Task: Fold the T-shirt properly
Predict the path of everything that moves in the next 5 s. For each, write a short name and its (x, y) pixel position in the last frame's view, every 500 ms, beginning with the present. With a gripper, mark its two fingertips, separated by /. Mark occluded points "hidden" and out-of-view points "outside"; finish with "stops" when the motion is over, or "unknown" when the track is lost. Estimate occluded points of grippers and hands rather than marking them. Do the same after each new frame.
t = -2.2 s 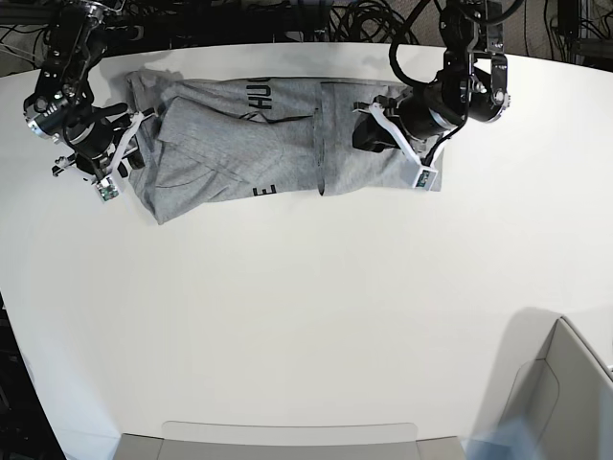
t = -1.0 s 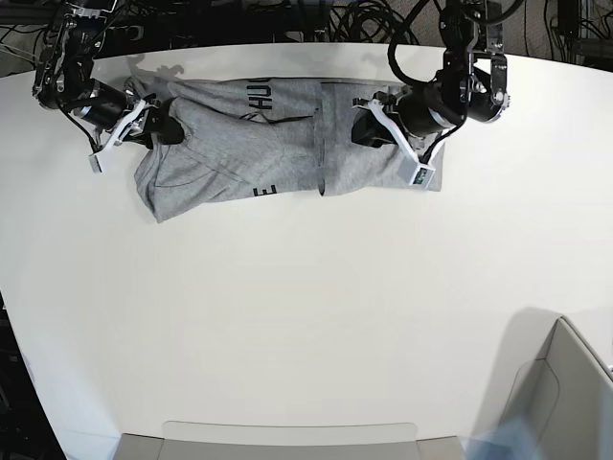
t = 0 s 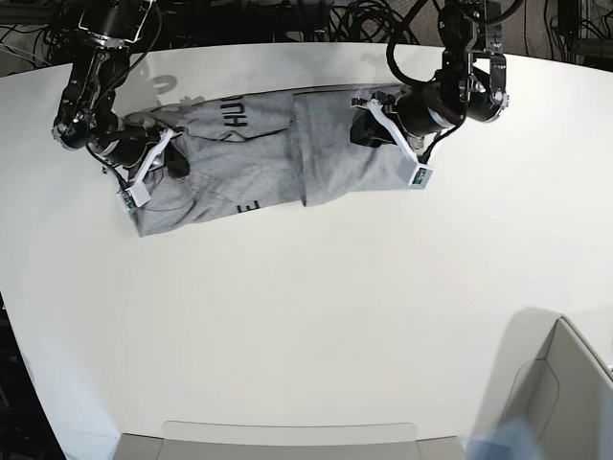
grey T-shirt with black lettering: (268, 153) (238, 168) (259, 168) (275, 166) (284, 167) (293, 163) (296, 161) (303, 156) (307, 152) (308, 152) (312, 149)
robot's left gripper: (357, 131)/(350, 128) (361, 116)/(354, 113) (414, 111)/(407, 110) (414, 106)/(407, 105) (412, 105)/(405, 104) (412, 105)/(405, 104) (410, 99)/(403, 98) (410, 99)/(403, 98) (410, 99)/(403, 98) (408, 97)/(401, 96) (415, 98)/(408, 98)
robot's right gripper: (177, 171)/(173, 172) (141, 202)/(136, 204) (213, 197)/(209, 201) (266, 187)/(263, 191) (296, 177)/(293, 182) (338, 170)/(323, 190) (324, 167)/(310, 187) (358, 150)/(344, 172) (354, 162)/(336, 182) (373, 135)/(357, 156) (409, 155)/(391, 179)

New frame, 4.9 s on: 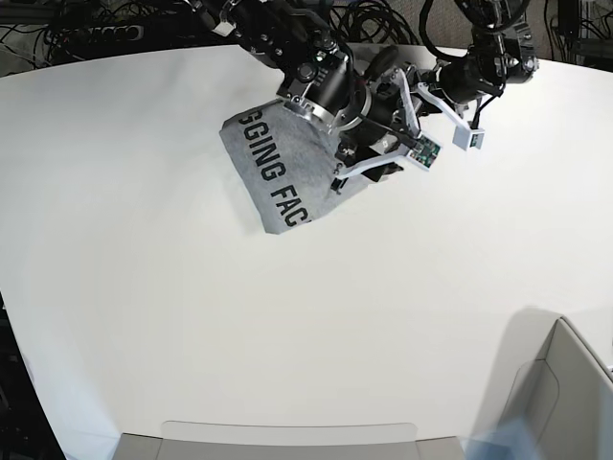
grey T-shirt with black lettering: (311, 149) (312, 149) (313, 149) (313, 149) (313, 149) (317, 147) (324, 146) (324, 146) (324, 147) (325, 150) (346, 166)
robot's left gripper: (410, 98)/(403, 97) (456, 133)/(448, 132) (395, 112)/(389, 110) (387, 113)/(381, 111) (363, 109)/(357, 107) (361, 118)/(360, 118) (400, 125)/(400, 125) (476, 132)/(470, 133) (339, 111)/(339, 111) (324, 70)/(324, 69) (416, 157)/(415, 156)
robot's right gripper: (405, 149)/(388, 172) (289, 227)/(268, 239) (231, 185)/(219, 191) (228, 179)/(216, 185) (228, 179)/(215, 185) (227, 179)/(215, 185) (227, 180)/(215, 186) (225, 205)/(213, 211) (180, 189)/(180, 189) (229, 171)/(229, 171) (297, 136)/(297, 136)

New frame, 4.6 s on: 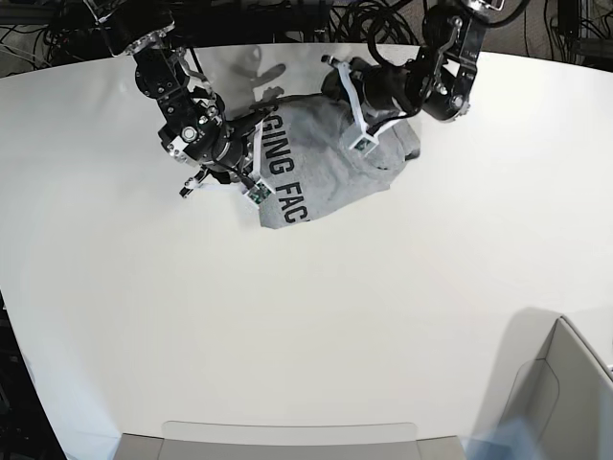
grey T-shirt with black lettering: (326, 150) (351, 170) (376, 189) (401, 208) (443, 217) (443, 218) (465, 227) (504, 233) (515, 225) stops
robot's left gripper: (328, 76)/(328, 76) (425, 180)/(425, 180) (440, 198)/(439, 198) (398, 159)/(397, 158) (485, 166)/(485, 166) (489, 216)/(488, 216) (430, 188)/(430, 188) (501, 185)/(501, 185) (541, 251)/(540, 251) (532, 121)/(531, 121) (522, 16)/(521, 16)
robot's right gripper: (242, 165)/(242, 166) (317, 126)/(317, 126) (266, 189)/(266, 190) (315, 195)/(314, 195) (396, 190)/(395, 190) (304, 211)/(304, 211) (214, 188)/(213, 188) (203, 185)/(202, 185) (204, 223)/(204, 223) (177, 120)/(176, 120) (161, 18)/(161, 18)

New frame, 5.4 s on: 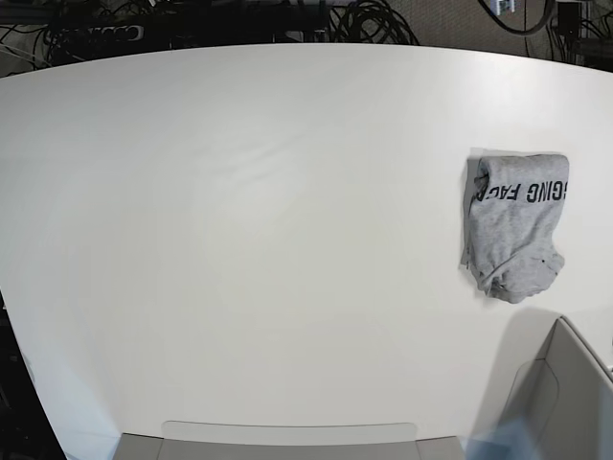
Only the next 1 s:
robot's right gripper: outside outside (145, 3)/(145, 3)

